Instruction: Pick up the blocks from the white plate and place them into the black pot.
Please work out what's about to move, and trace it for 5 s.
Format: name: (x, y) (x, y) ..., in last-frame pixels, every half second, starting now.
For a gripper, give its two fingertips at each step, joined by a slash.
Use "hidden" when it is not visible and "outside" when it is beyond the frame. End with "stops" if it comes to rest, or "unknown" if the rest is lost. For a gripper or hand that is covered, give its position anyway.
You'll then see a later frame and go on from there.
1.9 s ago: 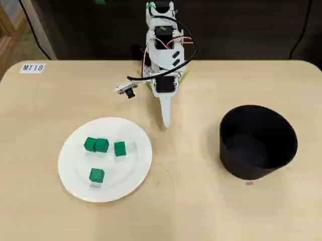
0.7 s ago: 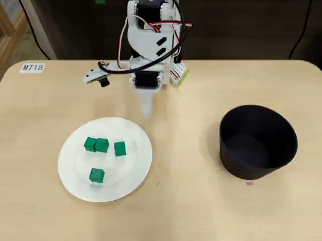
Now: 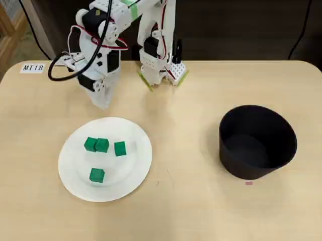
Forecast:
green cube: (91, 144) (91, 144) (91, 144) (91, 144) (91, 144) (90, 143) (124, 139) (210, 128) (251, 133) (256, 145) (258, 156)
gripper: (104, 108)/(104, 108) (98, 118)/(98, 118) (98, 119)/(82, 137) (99, 127)/(83, 146) (98, 133)/(84, 149) (95, 141)/(89, 146) (103, 139)/(96, 142) (225, 123)/(229, 126) (254, 135)/(260, 139) (249, 134)/(267, 144) (162, 132)/(162, 132)

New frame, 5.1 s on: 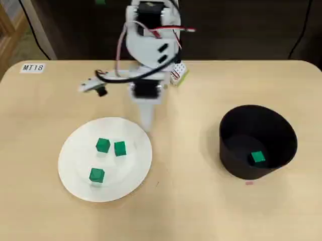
green cube: (97, 175) (97, 175) (97, 175) (97, 175) (97, 175) (97, 175) (97, 175) (95, 173) (118, 158) (218, 127) (258, 132)
gripper: (143, 130)/(143, 130) (110, 141)/(110, 141) (106, 154)/(106, 154) (109, 148)/(104, 170) (105, 151)/(99, 172) (104, 156)/(97, 180) (104, 163)/(97, 185) (100, 169)/(97, 177) (110, 164)/(107, 172) (253, 112)/(261, 116) (256, 131)/(264, 135)

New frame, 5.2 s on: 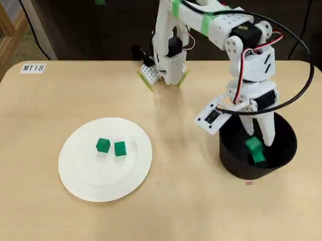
green cube: (258, 157) (266, 155) stops
green cube: (254, 145) (235, 157) stops
green cube: (103, 145) (103, 145) (103, 145) (103, 145) (103, 145) (103, 145) (103, 145) (103, 143) (127, 138) (204, 126) (266, 121)
gripper: (254, 134)/(268, 142) (227, 135)/(227, 136) (109, 128)/(109, 128) (99, 114)/(99, 114) (109, 126)/(107, 130) (111, 127)/(102, 147) (110, 132)/(99, 151) (107, 136)/(103, 142) (106, 135)/(101, 139) (213, 121)/(215, 125) (268, 117)/(277, 118)

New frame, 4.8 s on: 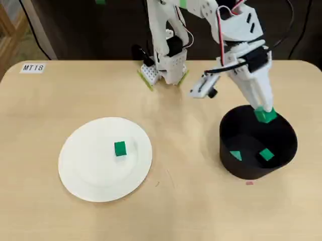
green cube: (266, 155) (266, 155) (265, 157) (257, 165) stops
green cube: (265, 113) (265, 131) (257, 141) (259, 144) stops
gripper: (259, 110)/(266, 112) (259, 129)/(267, 131) (252, 132)/(271, 139) (187, 139)/(187, 139) (125, 128)/(125, 128) (130, 123)/(130, 123) (131, 127)/(133, 140) (125, 123)/(124, 141) (128, 130)/(129, 151) (124, 134)/(125, 156) (123, 135)/(123, 155)

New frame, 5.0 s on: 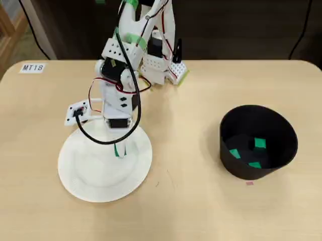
green cube: (120, 149) (119, 147) (120, 148) (130, 152) (199, 136) (255, 126) (250, 135) (245, 138) stops
gripper: (123, 135)/(123, 155) (121, 141)/(120, 152) (121, 144)/(120, 151) (129, 151)/(127, 156) (230, 120)/(234, 121) (256, 128)/(263, 129) (252, 130)/(270, 135) (185, 128)/(185, 128) (162, 122)/(162, 122) (162, 125)/(162, 125) (161, 127)/(161, 127)

